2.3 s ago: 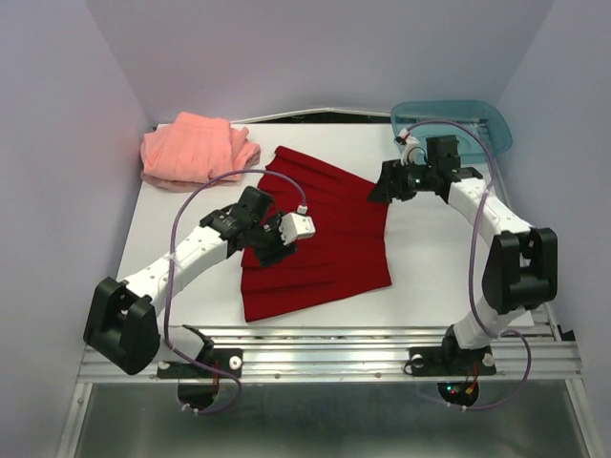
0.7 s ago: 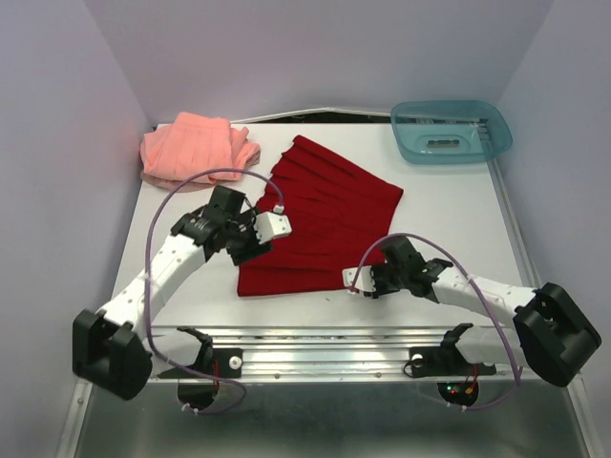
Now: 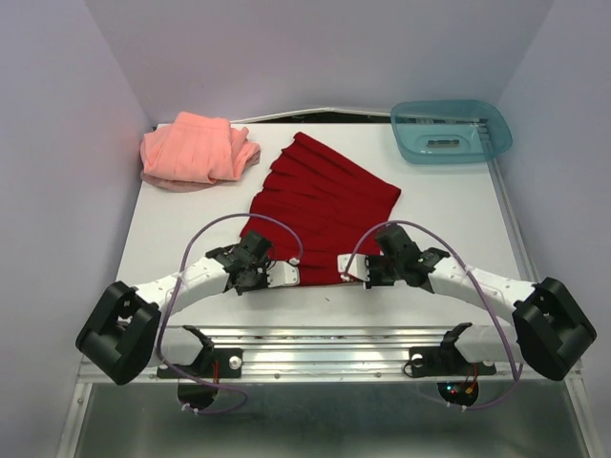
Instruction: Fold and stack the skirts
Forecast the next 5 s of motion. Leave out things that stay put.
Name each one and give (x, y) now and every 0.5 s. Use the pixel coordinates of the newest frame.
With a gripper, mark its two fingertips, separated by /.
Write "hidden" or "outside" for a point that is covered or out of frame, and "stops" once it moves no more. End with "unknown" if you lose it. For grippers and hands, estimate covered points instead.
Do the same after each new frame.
red pleated skirt: (320, 219) (315, 220) (316, 220) (316, 219) (322, 217) (320, 215) (323, 213) (322, 203) stops
robot's left gripper: (250, 278)/(250, 283) (232, 261)/(232, 261) (246, 188)/(246, 188) (303, 136)/(303, 136) (315, 162)/(325, 179) (282, 135)/(305, 157) (289, 221)/(299, 230) (277, 193)/(286, 200) (300, 170)/(317, 188) (350, 228)/(358, 254) (348, 229)/(352, 246)
robot's right gripper: (365, 276)/(365, 276) (348, 286)/(348, 286) (343, 286)/(343, 285) (377, 245)/(377, 245) (382, 247)/(382, 247) (381, 219)/(391, 224) (390, 210)/(395, 211) (378, 247)/(380, 248) (373, 236)/(379, 238) (372, 237)/(379, 241) (370, 240)/(374, 243)

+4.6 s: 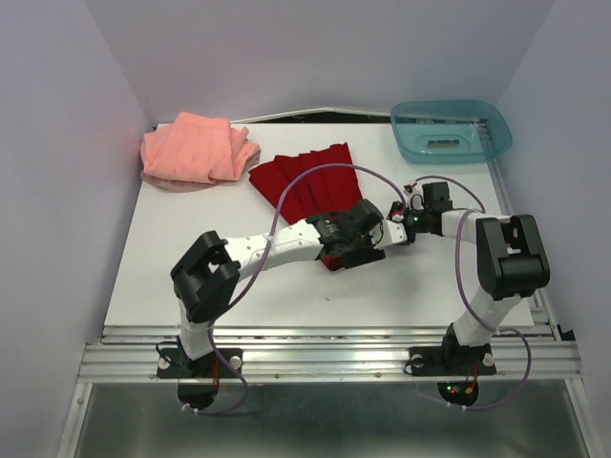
robot's left gripper: (349, 230)/(356, 256) (351, 229)/(354, 241) (357, 221)/(357, 221) (362, 239)/(365, 243) (355, 233)/(365, 252) (352, 232)/(361, 251) (360, 226)/(373, 241) (353, 253)/(360, 259) (360, 245)/(360, 245) (363, 248)/(368, 251) (346, 241)/(362, 253)
robot's right gripper: (372, 237)/(378, 240) (369, 242)/(373, 244) (370, 247)/(370, 247) (368, 248)/(368, 248) (368, 249)/(368, 249) (367, 249)/(367, 249) (363, 257)/(363, 258) (362, 257)/(363, 257) (362, 257)/(362, 257) (363, 260)/(364, 261) (372, 247)/(375, 248)

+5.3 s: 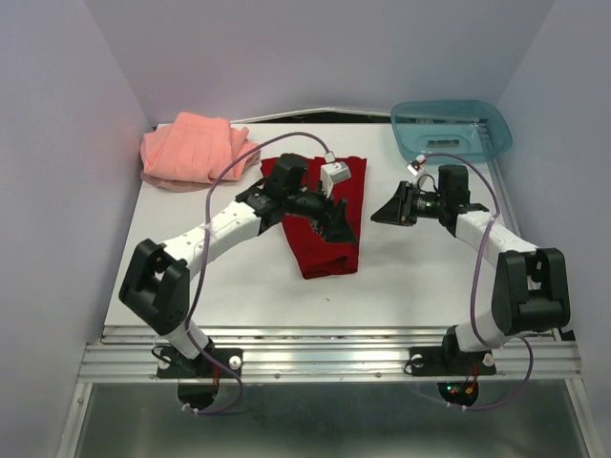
robot's left gripper: (346, 224)/(356, 239) (319, 238)/(330, 243) (318, 237)/(329, 241) (317, 238)/(328, 242) (325, 246)/(330, 247) (329, 264)/(332, 264) (321, 264)/(322, 264) stops
robot's right gripper: (370, 217)/(372, 219) (351, 236)/(359, 242) (342, 251)/(352, 257) (344, 243)/(344, 243) (349, 250)/(349, 250) (351, 259)/(351, 259) (353, 230)/(365, 233) (351, 195)/(367, 200) (350, 178)/(362, 182) (353, 167)/(361, 169) (360, 161)/(360, 161)

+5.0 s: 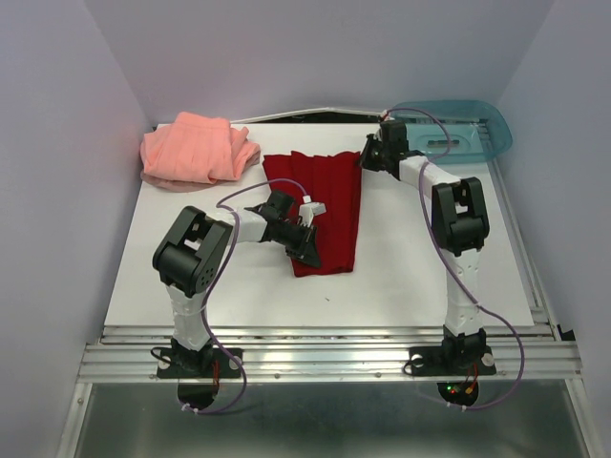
robot's left gripper: (320, 266)/(320, 266) (321, 266)/(321, 266) (321, 265)/(321, 265) (319, 262)/(319, 262) (318, 258)/(319, 259) (321, 248)/(324, 250) (324, 257)/(325, 257) (324, 257)/(325, 257) (322, 257)/(323, 258) (324, 259)/(324, 259) (325, 217)/(333, 225)
robot's right gripper: (359, 162)/(359, 162) (357, 162)/(372, 165) (345, 172)/(354, 178) (340, 252)/(342, 255) (355, 233)/(355, 233) (360, 246)/(360, 246) (358, 247)/(360, 248) (350, 187)/(360, 192) (351, 185)/(361, 190) (361, 173)/(361, 173) (343, 151)/(365, 156)

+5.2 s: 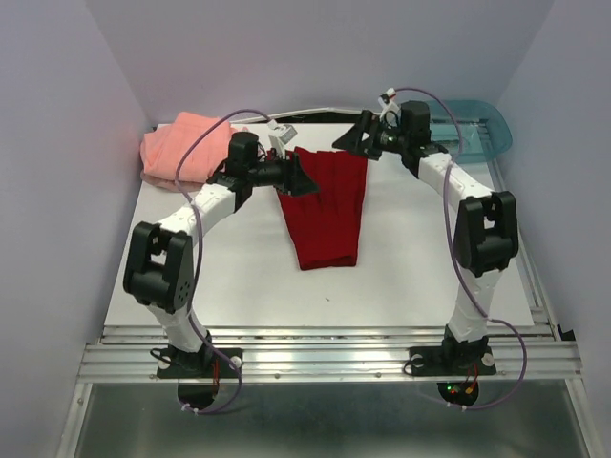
red pleated skirt: (323, 203) (321, 205) (321, 204) (320, 204) (320, 204) (320, 205) (327, 228) (333, 241) (336, 257) stops
robot's left gripper: (312, 185)/(320, 188) (300, 211)/(304, 209) (299, 183)/(311, 196) (309, 249)/(311, 275) (325, 254)/(327, 277) (324, 262)/(324, 262) (333, 282)/(333, 282) (344, 287)/(344, 287) (346, 250)/(346, 250) (337, 232)/(337, 232) (343, 223)/(343, 223)
robot's right gripper: (333, 146)/(347, 152) (332, 198)/(342, 208) (335, 200)/(347, 207) (328, 201)/(337, 203) (327, 230)/(332, 231) (326, 228)/(331, 230) (318, 161)/(334, 159) (325, 191)/(328, 191) (322, 232)/(322, 232) (322, 243)/(322, 243) (322, 243)/(322, 243)

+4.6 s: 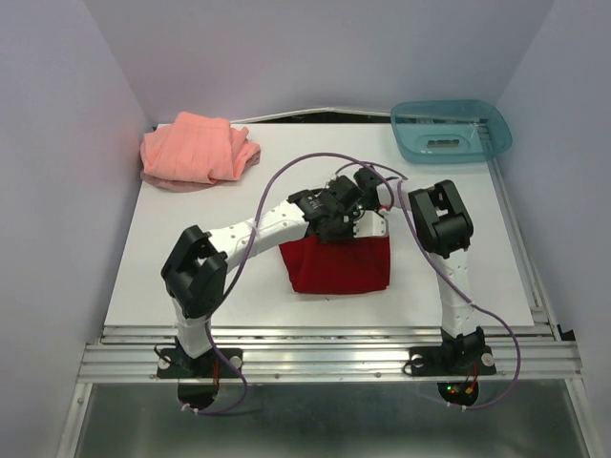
red pleated skirt: (337, 259) (338, 256) (337, 245) (335, 232) stops
robot's left gripper: (337, 230)/(337, 230) (343, 223)/(343, 223) (344, 215)/(344, 215) (341, 204)/(341, 204) (341, 198)/(341, 198) (337, 198)/(337, 198) (332, 210)/(332, 210) (334, 208)/(335, 210) (336, 171)/(341, 190) (308, 152)/(320, 164) (309, 212)/(326, 217)
robot's right gripper: (322, 243)/(322, 243) (322, 243)/(322, 243) (322, 238)/(323, 239) (316, 224)/(320, 229) (315, 214)/(321, 219) (314, 207)/(324, 210) (312, 192)/(328, 191) (330, 170)/(345, 176) (354, 139)/(369, 147) (370, 147)/(382, 150) (352, 192)/(367, 195)

